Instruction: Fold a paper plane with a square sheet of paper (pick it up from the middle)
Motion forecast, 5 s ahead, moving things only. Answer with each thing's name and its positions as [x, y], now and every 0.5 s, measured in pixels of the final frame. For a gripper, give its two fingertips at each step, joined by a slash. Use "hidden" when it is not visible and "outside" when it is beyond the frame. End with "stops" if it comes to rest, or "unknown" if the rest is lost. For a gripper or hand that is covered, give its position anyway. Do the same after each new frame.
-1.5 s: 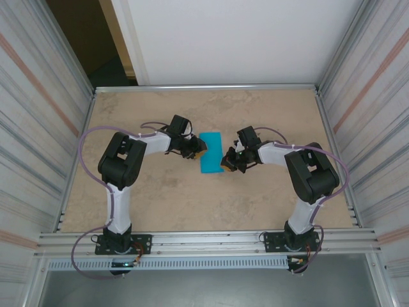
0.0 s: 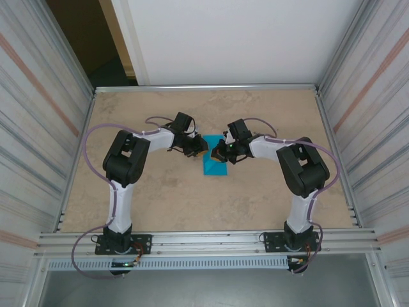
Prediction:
robot's left gripper: [206, 152]/[208, 151] [206, 152]/[209, 151] [206, 149]/[208, 147] [206, 150]/[208, 149] [205, 151]/[207, 150] [205, 151]/[207, 150] [205, 151]/[207, 150] [205, 151]/[207, 150] [205, 151]/[207, 150] [205, 151]/[207, 150] [198, 141]/[201, 139]

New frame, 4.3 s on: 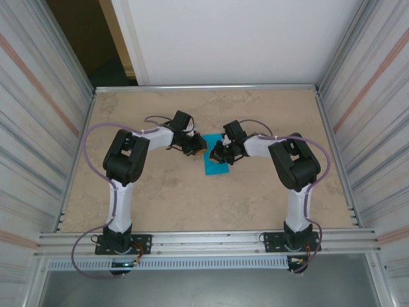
robot's left gripper: [205, 151]/[207, 150] [204, 150]/[206, 148] [196, 138]/[199, 135] [205, 148]/[207, 147] [208, 155]/[208, 155] [207, 155]/[207, 155] [204, 158]/[204, 157] [204, 157]/[204, 157] [203, 157]/[204, 157] [210, 151]/[211, 151] [214, 166]/[214, 166]

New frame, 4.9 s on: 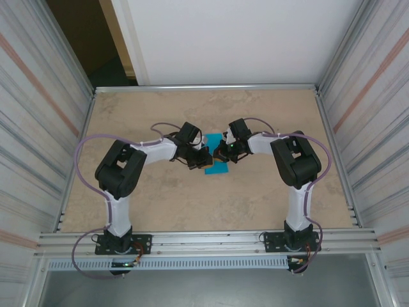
robot's left gripper: [213, 165]/[213, 165] [213, 168]/[214, 168] [211, 169]/[211, 169] [210, 169]/[210, 169] [209, 170]/[209, 170] [209, 170]/[209, 170] [209, 170]/[209, 169] [210, 169]/[211, 169] [206, 173]/[207, 172] [203, 169]/[203, 169] [208, 168]/[208, 167]

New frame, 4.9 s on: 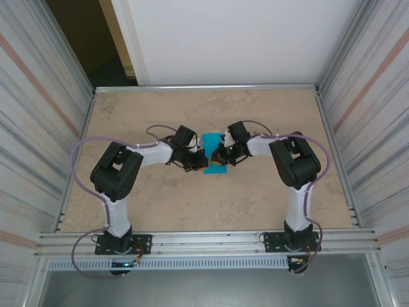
robot's left gripper: [208, 167]/[209, 167] [205, 170]/[205, 169] [205, 169]/[205, 169] [207, 168]/[207, 168] [205, 170]/[205, 169] [205, 169]/[205, 169] [208, 157]/[210, 156] [205, 161]/[207, 160] [205, 160]/[206, 160] [205, 161]/[207, 160] [200, 156]/[204, 154]
robot's right gripper: [211, 161]/[211, 161] [211, 160]/[212, 160] [209, 164]/[209, 164] [209, 163]/[209, 164] [213, 160]/[213, 160] [231, 140]/[231, 140] [221, 153]/[226, 155] [217, 153]/[222, 157] [217, 155]/[221, 157] [218, 152]/[220, 154] [219, 149]/[219, 149]

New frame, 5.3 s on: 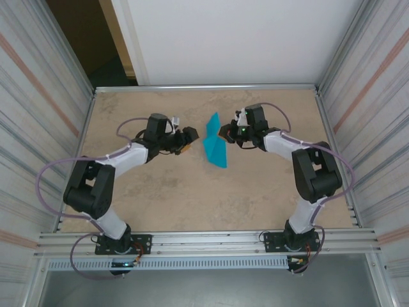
folded blue paper: [215, 141] [208, 125] [210, 122] [211, 120] [208, 125] [203, 135] [198, 145] [198, 148] [198, 148] [200, 150] [203, 152]
robot's left gripper: [191, 145]/[200, 138] [199, 139]/[206, 130] [205, 134]/[209, 127] [206, 131]/[208, 128] [204, 135]/[204, 134] [186, 137]/[187, 137] [192, 150]/[193, 151] [205, 156]/[218, 157] [168, 150]/[183, 142] [169, 152]/[182, 144] [178, 156]/[185, 151]
robot's right gripper: [217, 134]/[217, 134] [216, 119]/[216, 119] [217, 115]/[217, 115] [218, 115]/[219, 116] [238, 114]/[242, 121] [255, 119]/[263, 127] [260, 130]/[269, 138] [253, 138]/[262, 146] [205, 146]/[213, 150] [198, 148]/[205, 153] [202, 154]/[209, 156]

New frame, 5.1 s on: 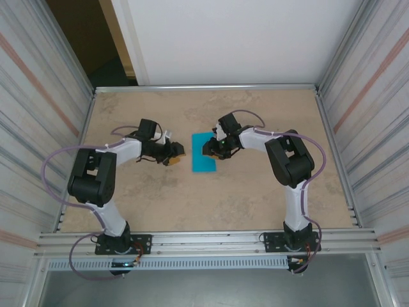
robot's left gripper: [180, 159]/[186, 155] [190, 169]/[195, 165] [192, 170]/[196, 168] [194, 161]/[197, 159] [195, 159]/[195, 158] [195, 158]/[195, 158] [195, 157]/[195, 157] [195, 157]/[195, 157] [190, 157]/[192, 155] [183, 145]/[186, 141] [197, 147]/[200, 145]
robot's right gripper: [204, 154]/[210, 156] [204, 155]/[210, 157] [203, 155]/[209, 157] [202, 155]/[208, 157] [202, 154]/[208, 157] [197, 158]/[207, 155] [193, 167]/[202, 160] [194, 164]/[201, 159] [198, 163]/[199, 162] [202, 167]/[202, 166] [200, 170]/[201, 169]

